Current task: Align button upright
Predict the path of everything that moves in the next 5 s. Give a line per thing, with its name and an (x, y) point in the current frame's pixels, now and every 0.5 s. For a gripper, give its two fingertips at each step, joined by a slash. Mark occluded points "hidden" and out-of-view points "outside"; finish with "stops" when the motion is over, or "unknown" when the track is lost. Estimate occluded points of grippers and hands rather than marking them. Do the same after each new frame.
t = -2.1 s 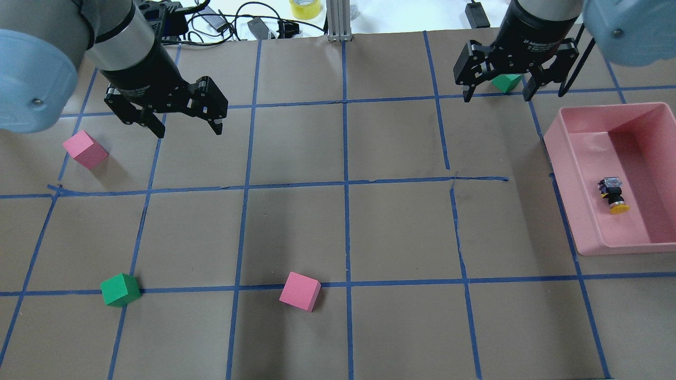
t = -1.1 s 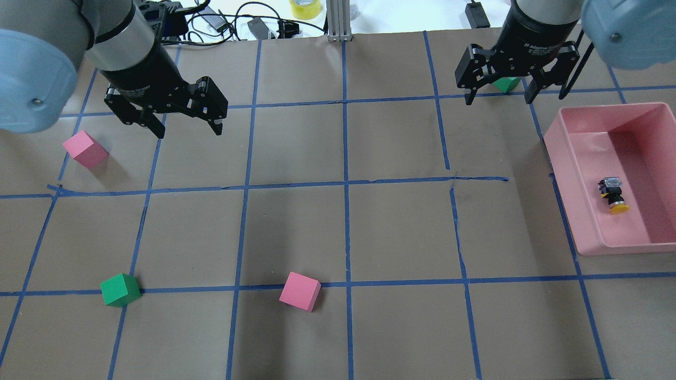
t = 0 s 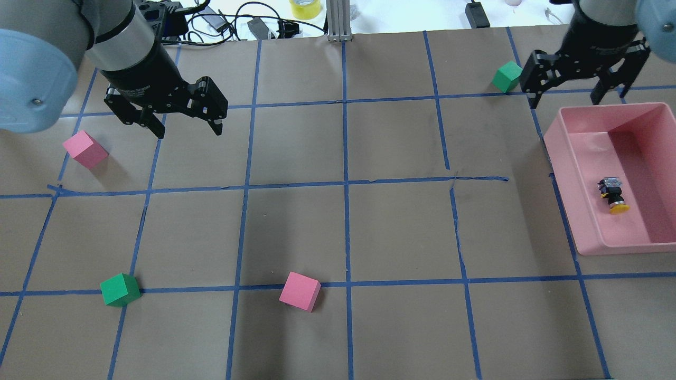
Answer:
yellow-capped push button: (614, 195) (614, 195) (614, 195) (614, 195) (614, 195) (614, 195) (614, 195) (621, 191) (629, 187) (639, 148) (582, 116)
robot's right gripper: (535, 104)/(593, 101) (617, 122)/(671, 119) (625, 156)/(671, 155) (611, 166)/(655, 169) (598, 176)/(640, 182) (590, 185)/(631, 190) (588, 191)/(627, 196) (599, 197)/(617, 198) (612, 187)/(632, 188) (627, 148)/(649, 148) (543, 110)/(565, 109)

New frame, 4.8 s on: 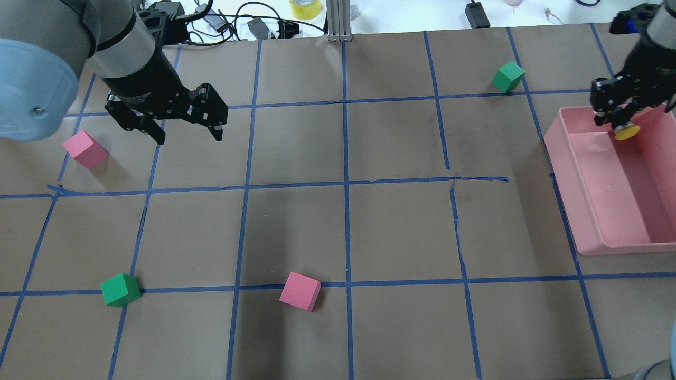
yellow-capped push button: (621, 121) (527, 109) (434, 121) (371, 134) (339, 145) stops
robot's left gripper: (165, 139)/(218, 136) (165, 140)/(218, 136) (165, 140)/(218, 136) (165, 140)/(218, 136) (165, 140)/(218, 136) (165, 140)/(218, 136) (165, 140)/(218, 136) (165, 141)/(218, 137) (172, 152)/(224, 148) (212, 166)/(261, 162) (262, 187)/(306, 184)
robot's right gripper: (597, 122)/(619, 121) (460, 106)/(480, 106) (384, 122)/(402, 124) (349, 134)/(365, 136) (330, 141)/(345, 144) (326, 146)/(344, 150) (318, 133)/(354, 139) (353, 125)/(394, 127) (432, 115)/(480, 113) (468, 119)/(521, 113) (473, 115)/(526, 109)

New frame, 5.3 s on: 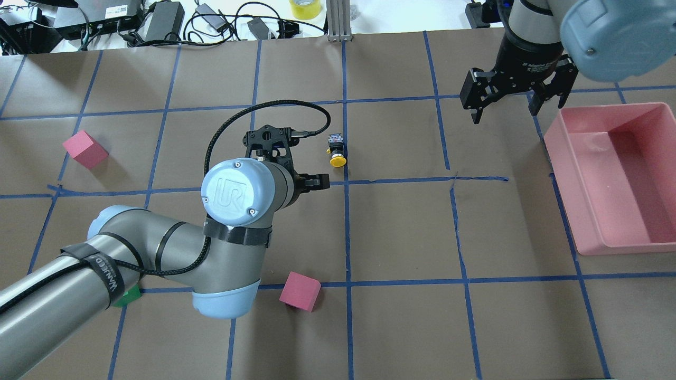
robot's left gripper: (275, 184)/(317, 180) (290, 174)/(328, 170) (306, 175)/(343, 172) (317, 167)/(352, 164) (324, 163)/(357, 160) (326, 159)/(356, 157) (323, 158)/(349, 156) (325, 158)/(348, 156) (327, 157)/(345, 156) (330, 152)/(346, 151) (331, 140)/(347, 140)

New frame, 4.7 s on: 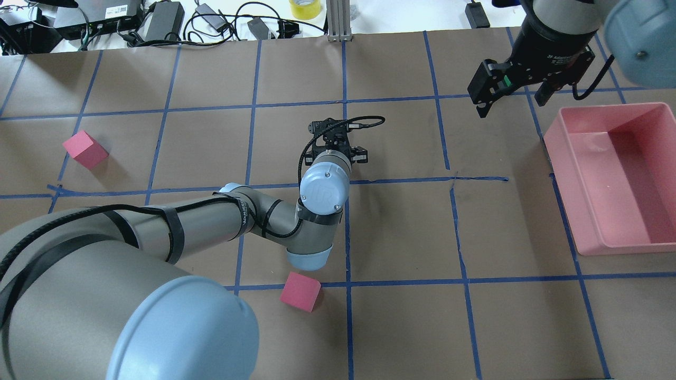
yellow-capped push button: hidden hidden (339, 148) (342, 160) (344, 172) stops
robot's left gripper: (331, 148)/(347, 147) (330, 137)/(347, 138) (330, 149)/(347, 149) (337, 173)/(355, 171) (336, 179)/(354, 175) (342, 176)/(358, 170) (339, 178)/(355, 172) (340, 179)/(356, 172) (338, 181)/(358, 172) (322, 170)/(357, 156) (265, 153)/(309, 147)

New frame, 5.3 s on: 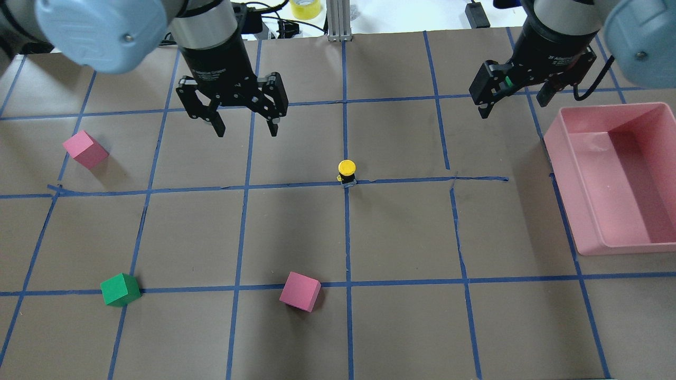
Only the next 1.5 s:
robot's left gripper: (224, 133)/(273, 132) (190, 112)/(242, 113) (188, 136)/(240, 136) (186, 140)/(240, 141)

